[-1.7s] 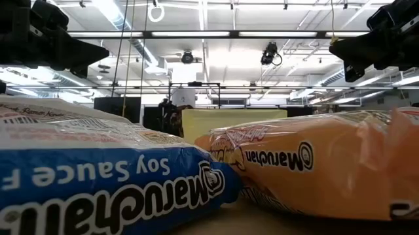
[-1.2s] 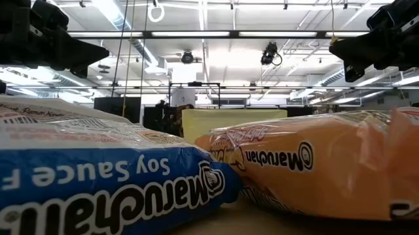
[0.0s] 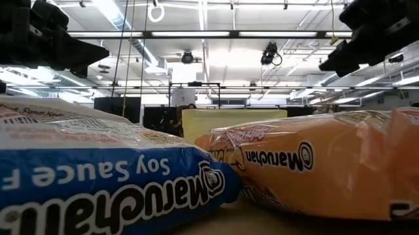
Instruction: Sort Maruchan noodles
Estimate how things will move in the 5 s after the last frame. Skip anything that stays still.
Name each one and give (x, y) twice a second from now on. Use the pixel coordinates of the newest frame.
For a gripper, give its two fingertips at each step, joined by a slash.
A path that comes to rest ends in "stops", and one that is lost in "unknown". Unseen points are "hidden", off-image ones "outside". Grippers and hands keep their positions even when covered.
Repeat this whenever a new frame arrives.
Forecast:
yellow plastic bin: (234, 140) (234, 140) (234, 140) (234, 140) (234, 140) (232, 140) (218, 140) (204, 140) (205, 139) (206, 139) (209, 139)
blue Maruchan noodle packet: hidden hidden hidden hidden hidden (245, 41) (232, 59) (219, 77) (219, 92) (218, 104) hidden
robot's left gripper: (109, 55)/(108, 54) (109, 55)/(108, 53) (109, 55)/(108, 53) (109, 55)/(108, 53) (109, 55)/(108, 53) (109, 55)/(108, 53) (109, 55)/(108, 53) (109, 53)/(108, 51) (106, 40)/(105, 37) (131, 44)/(129, 42) (167, 88)/(167, 88)
robot's right gripper: (327, 69)/(322, 72) (385, 107)/(372, 105) (410, 152)/(378, 134) (394, 138)/(389, 135) (331, 18)/(331, 19) (260, 27)/(260, 27) (256, 62)/(256, 63) (228, 38)/(226, 42) (218, 62)/(217, 63) (223, 71)/(223, 72) (216, 93)/(215, 93)

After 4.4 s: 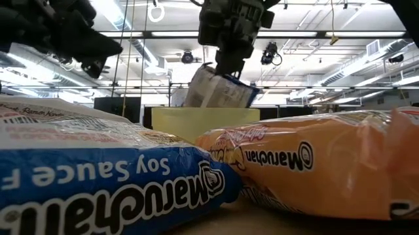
blue Maruchan noodle packet: (218, 104) hidden hidden hidden hidden hidden hidden hidden (205, 128) stops
robot's left gripper: (123, 49)/(122, 47) (161, 87)/(160, 86) (185, 87)/(184, 89) (189, 95)/(188, 102) (158, 83)/(149, 84) (162, 77)/(155, 75) (162, 62)/(156, 57) (157, 53)/(150, 46) (157, 53)/(150, 45) (90, 56)/(82, 47) (53, 122)/(41, 132)
robot's right gripper: (222, 71)/(222, 72) (219, 90)/(219, 91) (211, 96)/(210, 97) (211, 93)/(210, 94) (213, 119)/(207, 119) (219, 138)/(210, 138) (213, 148)/(212, 147) (200, 76)/(200, 76) (205, 83)/(205, 83) (224, 65)/(223, 65) (284, 83)/(281, 81)

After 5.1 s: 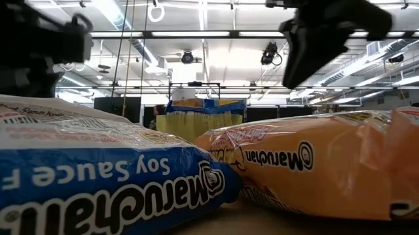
blue Maruchan noodle packet: hidden hidden (130, 47) (166, 76) (193, 101) (184, 119) (184, 119) (199, 130) stops
robot's left gripper: (54, 129)/(42, 141) (54, 144)/(50, 152) (135, 27)/(135, 27) (201, 60)/(201, 60) (193, 87)/(192, 87) (173, 60)/(169, 55) (150, 69)/(147, 65) (138, 103)/(135, 102) (147, 124)/(144, 124) (158, 138)/(156, 139) (153, 132)/(149, 133)
robot's right gripper: (293, 89)/(288, 86) (312, 97)/(301, 89) (335, 96)/(314, 92) (351, 90)/(329, 88) (343, 89)/(321, 86) (264, 60)/(258, 57) (192, 86)/(192, 82) (201, 106)/(200, 100) (199, 112)/(198, 112) (199, 143)/(198, 139) (198, 134)/(198, 134)

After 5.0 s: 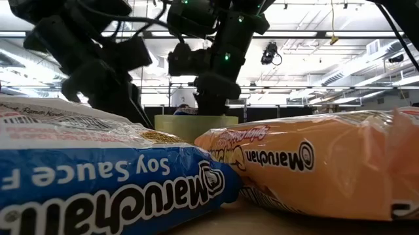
blue Maruchan noodle packet: (199, 131) hidden hidden hidden hidden hidden hidden (192, 112) hidden hidden hidden
robot's left gripper: (153, 132)/(149, 133) (143, 121)/(137, 121) (140, 125)/(134, 126) (129, 129)/(123, 131) (119, 114)/(113, 115) (117, 117)/(112, 119) (113, 118)/(108, 119) (107, 111)/(100, 112) (104, 112)/(107, 115) (100, 132)/(106, 139) (118, 148)/(119, 148)
robot's right gripper: (198, 134)/(198, 134) (199, 97)/(199, 97) (198, 84)/(198, 85) (201, 61)/(199, 67) (200, 114)/(198, 115) (197, 130)/(195, 131) (186, 101)/(186, 101) (194, 101)/(195, 102) (208, 60)/(206, 66) (258, 43)/(255, 51) (261, 46)/(258, 53)

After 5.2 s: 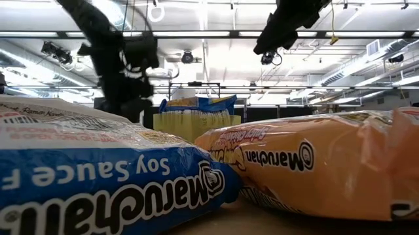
blue Maruchan noodle packet: hidden hidden hidden hidden (145, 101) (199, 72) (201, 96) (205, 97) (203, 104) (200, 111) (200, 112)
robot's left gripper: (136, 139)/(137, 139) (141, 126)/(140, 128) (138, 130)/(130, 139) (124, 152)/(121, 157) (148, 73)/(148, 73) (185, 58)/(185, 58) (193, 78)/(194, 78) (188, 84)/(189, 84) (184, 100)/(189, 96) (189, 78)/(191, 78) (194, 110)/(195, 112)
robot's right gripper: (260, 44)/(257, 52) (250, 28)/(248, 39) (264, 56)/(260, 63) (267, 60)/(263, 67) (266, 22)/(262, 28) (270, 26)/(266, 32) (280, 32)/(275, 39) (282, 34)/(276, 40) (279, 32)/(274, 39) (277, 32)/(272, 38) (291, 25)/(284, 33)

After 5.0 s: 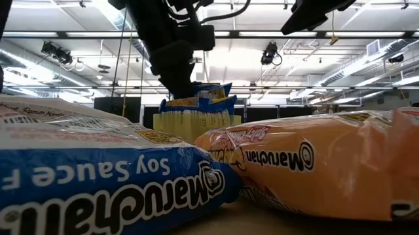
blue Maruchan noodle packet: (200, 112) (197, 113) (197, 117) (198, 120) (198, 120) (198, 120) hidden (198, 120) stops
blue Maruchan noodle packet: (101, 170) (101, 170) (101, 170) (101, 170) (107, 170) (124, 151) (148, 103) (191, 56) (202, 66) (194, 83) (192, 81)
orange Maruchan noodle packet: (321, 162) (321, 162) (321, 162) (321, 162) (325, 162) (334, 162) (341, 162) stops
robot's left gripper: (194, 110)/(195, 112) (199, 101)/(199, 101) (202, 76)/(203, 72) outside outside outside (31, 139)/(26, 141) outside (197, 54)/(197, 54) (184, 64)/(184, 64) (181, 48)/(181, 48)
robot's right gripper: (291, 25)/(284, 33) (293, 26)/(285, 33) (282, 31)/(273, 37) (284, 11)/(271, 19) (302, 2)/(293, 13) (308, 1)/(300, 15) outside/(310, 5) (296, 26)/(291, 33) (250, 79)/(253, 77) (222, 93)/(225, 92) (209, 111)/(210, 112)

